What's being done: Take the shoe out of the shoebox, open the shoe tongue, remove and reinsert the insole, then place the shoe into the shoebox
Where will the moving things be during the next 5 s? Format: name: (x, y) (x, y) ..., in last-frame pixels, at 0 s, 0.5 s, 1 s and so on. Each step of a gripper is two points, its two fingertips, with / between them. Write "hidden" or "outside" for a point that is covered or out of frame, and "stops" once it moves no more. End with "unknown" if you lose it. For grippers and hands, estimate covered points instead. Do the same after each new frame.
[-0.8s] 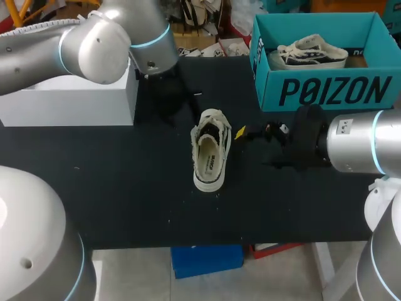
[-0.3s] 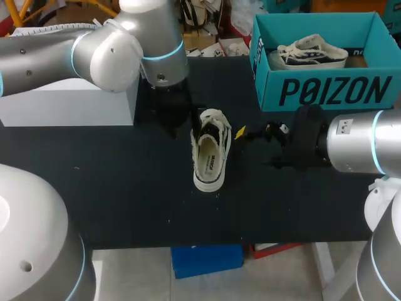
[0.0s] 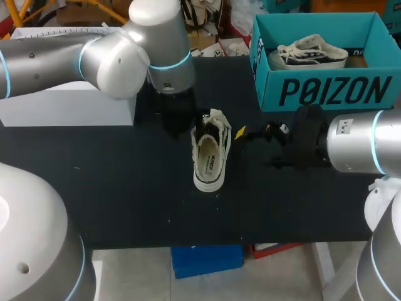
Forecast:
black and white canvas sneaker: (211, 150) (211, 150) (211, 150) (211, 152) (212, 128) (212, 100) (202, 65) (133, 41) (106, 47) (79, 53) (64, 56)
robot's left gripper: (199, 139)/(182, 139) (202, 148)/(188, 148) (200, 148)/(191, 148) (199, 148)/(198, 148) (201, 123)/(200, 124) (201, 97)/(200, 97) (185, 62)/(183, 62) (124, 47)/(123, 48) (67, 55)/(67, 56) (52, 62)/(53, 63) (61, 63)/(61, 64)

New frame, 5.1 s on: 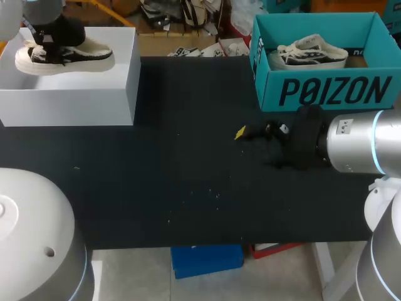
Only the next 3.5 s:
black and white canvas sneaker: (65, 56) (71, 70) (71, 81) (71, 83) (72, 81) (72, 72) (72, 74) (72, 81)
robot's left gripper: (62, 64)/(62, 65) (68, 78)/(68, 78) (69, 90)/(69, 90) (69, 92)/(69, 93) (69, 92)/(69, 93) (70, 80)/(70, 81) (68, 82)/(68, 83) (69, 90)/(69, 91)

